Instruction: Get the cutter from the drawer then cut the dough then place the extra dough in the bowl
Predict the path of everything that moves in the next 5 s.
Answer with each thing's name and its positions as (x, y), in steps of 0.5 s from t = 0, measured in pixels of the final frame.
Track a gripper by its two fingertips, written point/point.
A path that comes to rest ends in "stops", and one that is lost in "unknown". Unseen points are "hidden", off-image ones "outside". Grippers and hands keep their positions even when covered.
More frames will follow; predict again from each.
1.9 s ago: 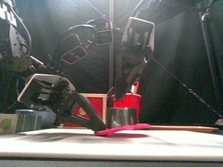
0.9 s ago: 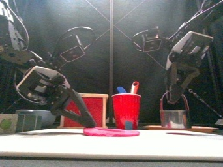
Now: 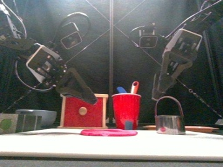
pink dough: (109, 132) (109, 132) (109, 132) (109, 133) (105, 124) (84, 81) (61, 68) (42, 91) (37, 103) (40, 103) (39, 103)
left gripper: (94, 104)/(97, 101) (97, 118)/(102, 115) (100, 129)/(105, 127) (102, 131)/(106, 130) (99, 121)/(102, 120) (80, 73)/(82, 72) (60, 56)/(62, 54) (45, 79)/(47, 77) (39, 91)/(42, 89) (40, 91)/(45, 89) (36, 94)/(44, 89)
right gripper: (157, 100)/(153, 99) (158, 99)/(152, 102) (159, 99)/(152, 105) (159, 101)/(153, 106) (160, 103)/(153, 108) (162, 106)/(155, 111) (164, 110)/(157, 114) (165, 111)/(158, 114) (164, 110)/(157, 114) stops

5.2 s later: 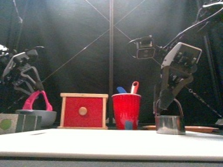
pink dough: (38, 105) (39, 103) (41, 100) (41, 101) (39, 102) (37, 103) (36, 103) (37, 104) (39, 103) (40, 101) (40, 100)
left gripper: (34, 96)/(43, 90) (34, 96)/(45, 89) (36, 94)/(48, 85) (35, 95)/(47, 86) (34, 96)/(46, 87) (33, 97)/(45, 89) (33, 97)/(45, 88) (33, 98)/(44, 90) (34, 97)/(45, 88) (36, 95)/(46, 87) (37, 94)/(47, 85)
right gripper: (163, 109)/(155, 114) (162, 109)/(155, 113) (162, 109)/(155, 113) (161, 108)/(155, 113) (161, 108)/(155, 112) (161, 108)/(154, 112) (161, 108)/(154, 112) (159, 106)/(152, 111) (154, 102)/(148, 108) (151, 102)/(145, 107) (147, 101)/(142, 106)

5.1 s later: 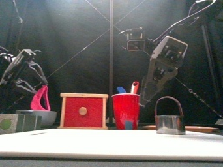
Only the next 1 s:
left gripper: (38, 93)/(47, 84) (39, 96)/(47, 85) (46, 88)/(49, 82)
right gripper: (146, 101)/(141, 106) (146, 101)/(141, 106) (126, 90)/(123, 88)

